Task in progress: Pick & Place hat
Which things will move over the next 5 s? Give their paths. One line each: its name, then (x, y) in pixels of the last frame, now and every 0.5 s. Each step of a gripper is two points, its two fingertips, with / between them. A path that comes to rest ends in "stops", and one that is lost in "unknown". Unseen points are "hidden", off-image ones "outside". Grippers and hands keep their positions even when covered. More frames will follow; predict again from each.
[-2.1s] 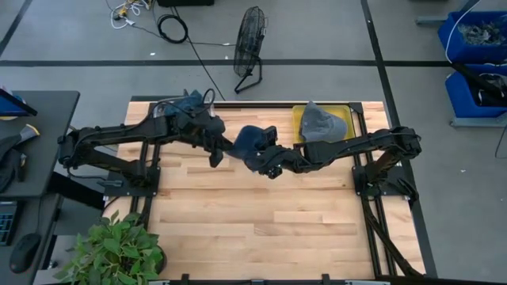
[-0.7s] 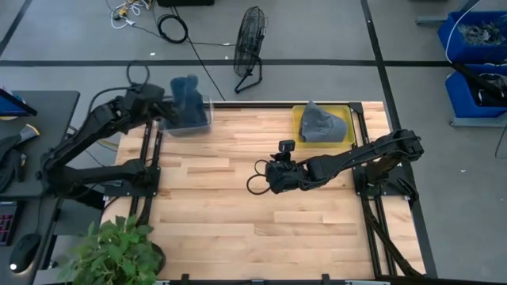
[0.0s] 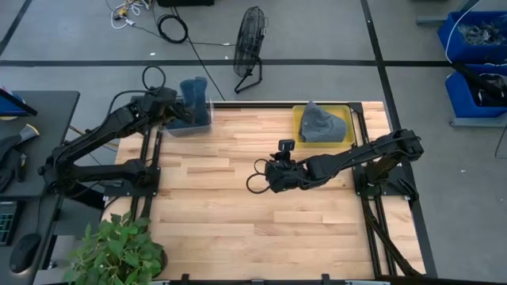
dark blue hat: (193, 101) (189, 106) (185, 107) (184, 106) (186, 108) (189, 109) stops
robot's left gripper: (187, 105)/(188, 105) (178, 115)/(181, 116) (167, 107)/(173, 109) (171, 107)/(173, 107) (177, 106)/(177, 106) (180, 109)/(180, 109) (198, 117)/(199, 117) (200, 111)/(200, 111) (189, 110)/(189, 110) (197, 145)/(197, 145) (196, 152)/(196, 152)
robot's right gripper: (270, 159)/(271, 154) (270, 154)/(271, 149) (270, 157)/(270, 152) (267, 157)/(268, 151) (266, 157)/(267, 152) (266, 159)/(266, 154) (266, 159)/(267, 154) (266, 159)/(267, 154) (283, 156)/(284, 150) (299, 157)/(299, 151) (310, 159)/(310, 153)

